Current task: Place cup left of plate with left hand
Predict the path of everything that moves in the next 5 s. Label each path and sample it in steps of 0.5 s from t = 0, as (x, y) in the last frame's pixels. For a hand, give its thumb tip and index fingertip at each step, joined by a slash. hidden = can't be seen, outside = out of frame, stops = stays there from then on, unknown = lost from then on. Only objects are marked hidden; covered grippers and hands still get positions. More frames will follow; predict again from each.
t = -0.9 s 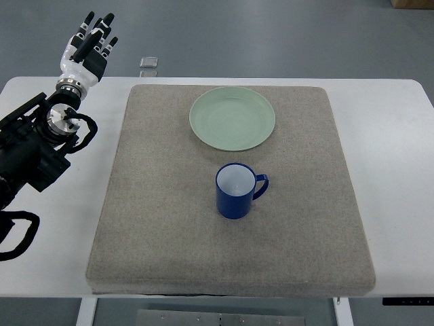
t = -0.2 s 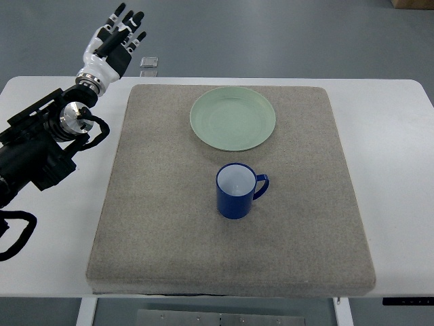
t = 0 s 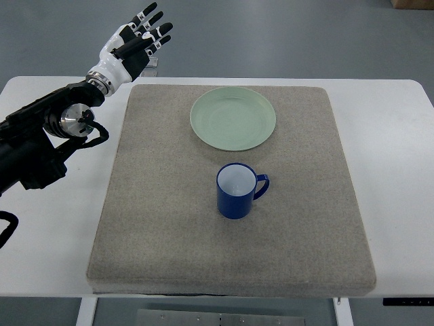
blue mug with white interior: (239, 191) (239, 191) (239, 191) (239, 191) (239, 191) (239, 191) (239, 190) (240, 189) (241, 188) (239, 176) (205, 136)
black and white robot hand: (171, 25)/(155, 4) (184, 93)/(192, 51) (184, 159)/(208, 110) (192, 191)/(220, 142) (207, 197)/(233, 148) (224, 200)/(246, 150) (232, 201)/(250, 153) (237, 201)/(249, 157) (241, 202)/(248, 160) (244, 188)/(246, 149) (216, 144)/(206, 110)

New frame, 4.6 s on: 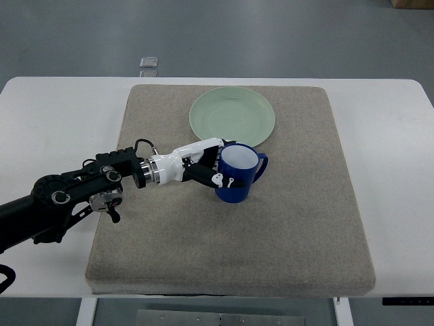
blue mug with white interior: (239, 173) (198, 127) (157, 82) (147, 89) (149, 100) (152, 102) (157, 110) stops
black and white robot hand: (244, 184)/(245, 146) (209, 135)/(197, 101) (174, 86)/(150, 56) (164, 92)/(140, 63) (166, 103)/(141, 75) (170, 104)/(145, 75) (172, 110)/(155, 75) (173, 110)/(150, 67) (167, 88)/(144, 43) (120, 5)/(87, 0) (107, 6)/(85, 3)

